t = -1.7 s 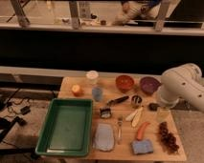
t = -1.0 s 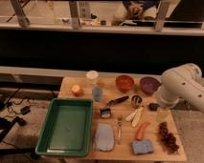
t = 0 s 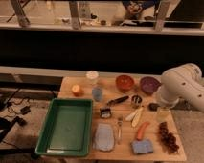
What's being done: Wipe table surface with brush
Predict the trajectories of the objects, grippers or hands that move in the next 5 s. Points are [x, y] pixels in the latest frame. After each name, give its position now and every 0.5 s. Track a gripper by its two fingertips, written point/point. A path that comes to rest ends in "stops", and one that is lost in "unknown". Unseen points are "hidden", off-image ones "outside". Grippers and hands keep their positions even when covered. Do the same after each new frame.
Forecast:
robot's right gripper: [159, 119]/[154, 96] [159, 119]/[154, 96] [159, 119]/[154, 96] [159, 119]/[154, 96] [157, 117]/[151, 95] [151, 114]/[144, 92] [141, 109]/[134, 88] [133, 109]/[127, 89] [131, 107]/[124, 88] [130, 107]/[123, 88] [130, 107]/[122, 89]

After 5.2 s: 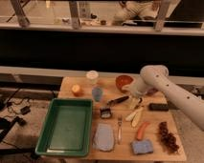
robot's right gripper: [129, 107]/[122, 89] [128, 108]/[121, 90] [125, 108]/[117, 90] [120, 108]/[112, 91] [120, 109]/[112, 93] [121, 109]/[113, 93] [122, 109]/[115, 93] [122, 109]/[115, 93] [121, 106]/[116, 95] [119, 107]/[114, 96] [118, 105]/[115, 99]

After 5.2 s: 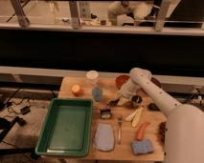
black-handled brush: [113, 106] [113, 106] [112, 103] [113, 101] [114, 98] [118, 99] [122, 99] [125, 96] [124, 92] [120, 91] [114, 94]
robot's right gripper: [118, 104]/[116, 99] [118, 100]/[117, 99] [117, 98]/[117, 97] [118, 93]/[117, 92] [120, 91]/[119, 90] [122, 93]/[122, 92] [128, 93]/[128, 92] [131, 91]/[131, 90] [130, 87]/[130, 86] [125, 85]/[125, 84] [119, 87]/[119, 86]

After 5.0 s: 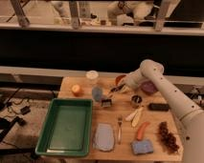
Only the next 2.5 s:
black-handled brush: [114, 94] [115, 99] [121, 99] [126, 95] [125, 91] [119, 90]
robot's right gripper: [119, 87]/[119, 86] [120, 92]/[120, 91] [127, 92]/[127, 91] [131, 90]/[131, 88] [131, 86]/[131, 84] [125, 85]/[124, 83]

